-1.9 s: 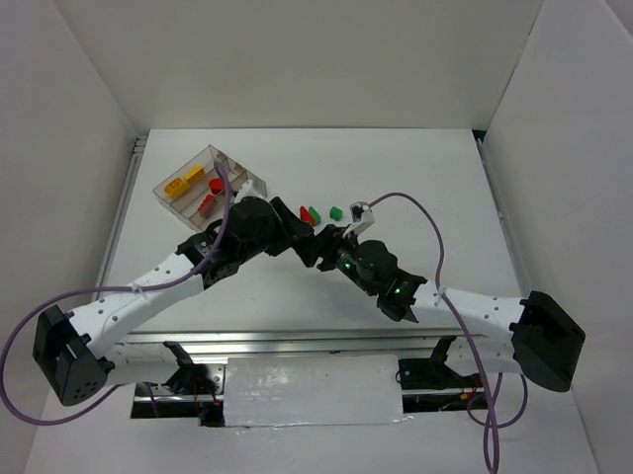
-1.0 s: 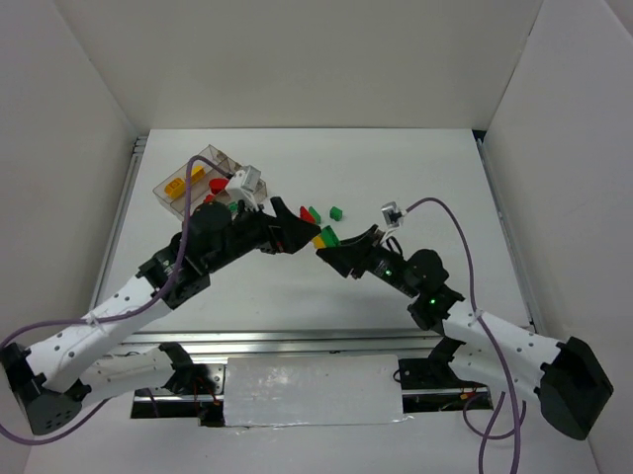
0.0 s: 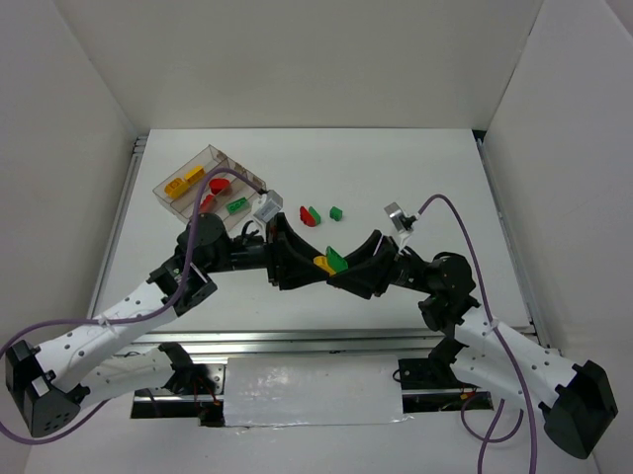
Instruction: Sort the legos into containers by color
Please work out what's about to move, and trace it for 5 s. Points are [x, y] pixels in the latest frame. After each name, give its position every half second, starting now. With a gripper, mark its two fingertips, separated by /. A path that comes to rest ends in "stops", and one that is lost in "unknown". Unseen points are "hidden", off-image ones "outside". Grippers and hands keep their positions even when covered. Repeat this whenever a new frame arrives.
flat yellow lego: [324, 266] [324, 273] [324, 281] [324, 283] [327, 283] [305, 246] [244, 211] [199, 184] [190, 178] [193, 180] [197, 180]
green lego brick: [336, 261] [335, 267] [333, 273] [333, 274] [337, 274] [355, 257] [359, 247] [357, 247] [354, 250] [346, 257] [335, 267]
robot's left gripper: [327, 259]/[330, 275] [328, 260]/[330, 271] [324, 272]/[325, 284] [325, 274]/[325, 286] [325, 274]/[326, 287] [312, 259]/[318, 270] [223, 198]/[236, 193] [177, 172]/[188, 164] [174, 175]/[183, 167] [166, 178]/[189, 158] [273, 193]/[292, 192]
robot's right gripper: [327, 277]/[325, 267] [328, 284]/[323, 262] [337, 287]/[338, 256] [331, 281]/[331, 270] [337, 283]/[337, 271] [354, 263]/[357, 252] [355, 251]/[361, 244] [355, 254]/[361, 248] [351, 257]/[357, 251] [344, 258]/[350, 253] [333, 271]/[334, 264]

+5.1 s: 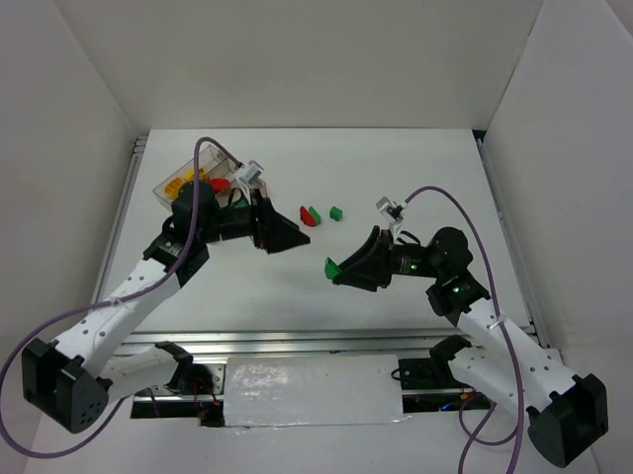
green lego brick: [332, 270] [333, 272] [335, 270] [314, 242] [274, 196] hidden [245, 199] hidden [248, 199] stops
robot's left gripper: [298, 227]/[309, 237] [325, 259]/[327, 277] [335, 269]/[337, 277] [334, 255]/[337, 263] [238, 187]/[251, 183] [222, 192]/[234, 188] [215, 199]/[243, 186] [237, 226]/[270, 225] [232, 258]/[261, 268] stops
robot's right gripper: [334, 276]/[334, 269] [335, 280]/[334, 272] [335, 280]/[334, 271] [335, 282]/[336, 259] [335, 261]/[352, 251] [338, 264]/[355, 254] [333, 260]/[355, 257] [332, 218]/[351, 219] [329, 212]/[346, 209] [331, 218]/[339, 217] [329, 218]/[337, 217]

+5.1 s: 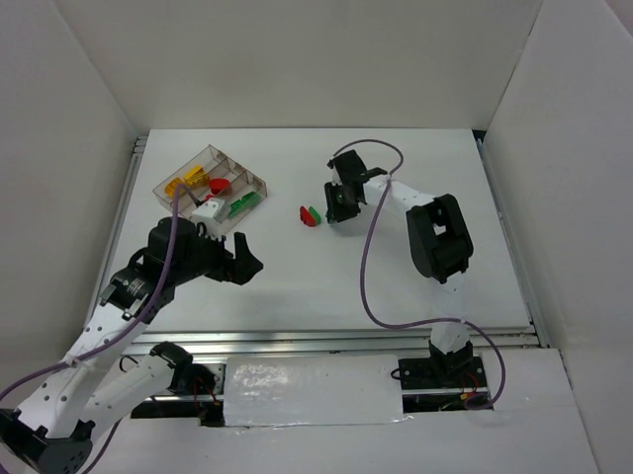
small square green lego: hidden [323, 236] [311, 258] [303, 268] [286, 244] [254, 199] [223, 189] [222, 192] [230, 202] hidden [235, 199]
robot's left gripper: [234, 255]/[262, 264] [279, 252]/[293, 263] [290, 255]/[298, 270] [296, 262]/[298, 268] [295, 260]/[298, 264] [235, 191]/[244, 189] [215, 188]/[223, 185] [217, 189]/[225, 186] [218, 203]/[235, 196] [206, 210]/[237, 197] [217, 250]/[247, 243]
robot's right gripper: [330, 221]/[338, 220] [320, 249]/[324, 249] [312, 270]/[312, 268] [302, 278]/[302, 275] [300, 275]/[302, 266] [310, 255]/[326, 254] [321, 264]/[340, 261] [315, 266]/[336, 266] [311, 257]/[332, 259] [304, 218]/[332, 217] [300, 225]/[323, 220]

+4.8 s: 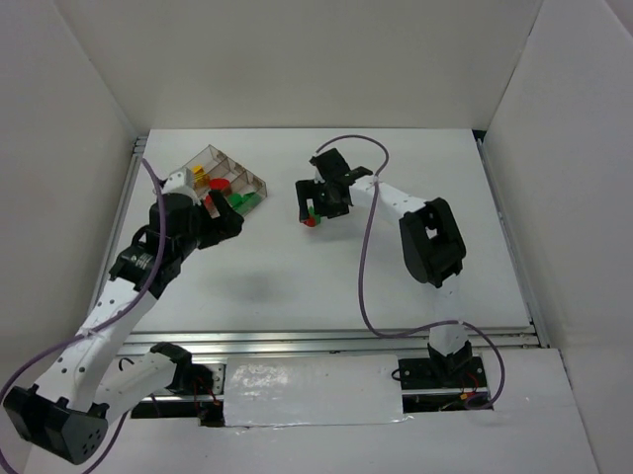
curved red lego: [307, 216] [305, 204] hidden [307, 198] [304, 198] [305, 202] [306, 259] [291, 261] [284, 260] [288, 260] [294, 275]
narrow green lego: [315, 214] hidden hidden [306, 203] [306, 203] [307, 207] [310, 261] [299, 262] [292, 261] [297, 261] [304, 277]
robot's left gripper: [211, 228]/[242, 218] [222, 251]/[252, 246] [225, 253]/[254, 249] [227, 253]/[256, 249] [231, 255]/[259, 252] [231, 252]/[259, 250] [232, 255]/[259, 250] [256, 265]/[271, 253] [280, 267]/[292, 261] [289, 259]/[296, 257] [299, 272]/[300, 278]
robot's right gripper: [301, 221]/[328, 217] [307, 222]/[319, 220] [302, 224]/[324, 220] [300, 188]/[326, 202] [298, 190]/[322, 205] [301, 201]/[315, 207] [300, 257]/[315, 254] [287, 272]/[299, 260] [280, 275]/[291, 262] [276, 283]/[298, 260] [313, 293]/[317, 271]

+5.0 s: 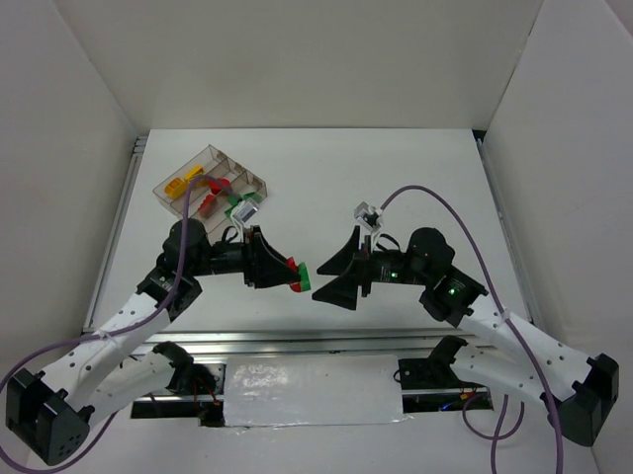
curved red lego: [294, 275] [293, 280] [293, 281] [280, 228] [203, 194] [200, 196] [199, 202] stops
narrow green lego: [304, 276] [304, 283] [304, 283] [329, 264] [336, 265] [335, 273] [323, 269] [269, 214] [226, 187] [226, 204] [224, 213]
robot's left gripper: [299, 270]/[300, 276] [300, 276]/[298, 284] [299, 276]/[298, 284] [286, 237]/[290, 243] [191, 180]/[205, 177] [191, 188]/[203, 186] [184, 193]/[212, 186] [156, 179]/[188, 160] [158, 240]/[191, 226] [158, 239]/[191, 226] [153, 240]/[186, 225]
robot's right gripper: [312, 293]/[317, 270] [302, 296]/[304, 280] [301, 294]/[301, 286] [327, 274]/[331, 266] [331, 274]/[337, 268] [332, 285]/[337, 279] [324, 286]/[329, 281] [265, 225]/[275, 227] [219, 194]/[228, 199] [213, 194]/[232, 207] [248, 206]/[278, 210]

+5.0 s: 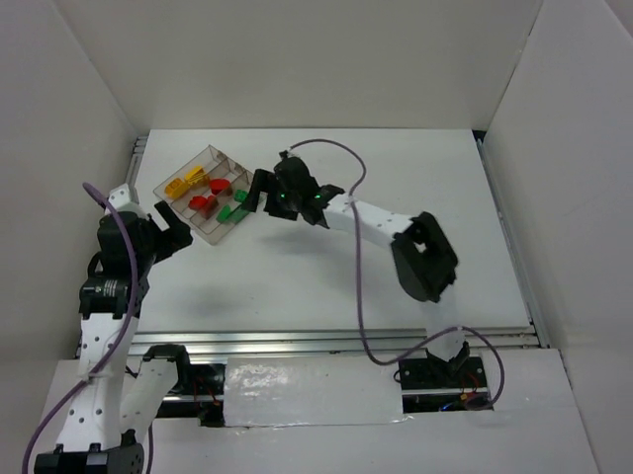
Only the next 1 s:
robot's left gripper: [153, 241]/[186, 225] [134, 233]/[170, 216] [134, 261]/[171, 247]
robot's right gripper: [242, 206]/[270, 212] [377, 205]/[416, 206] [456, 251]/[492, 254]

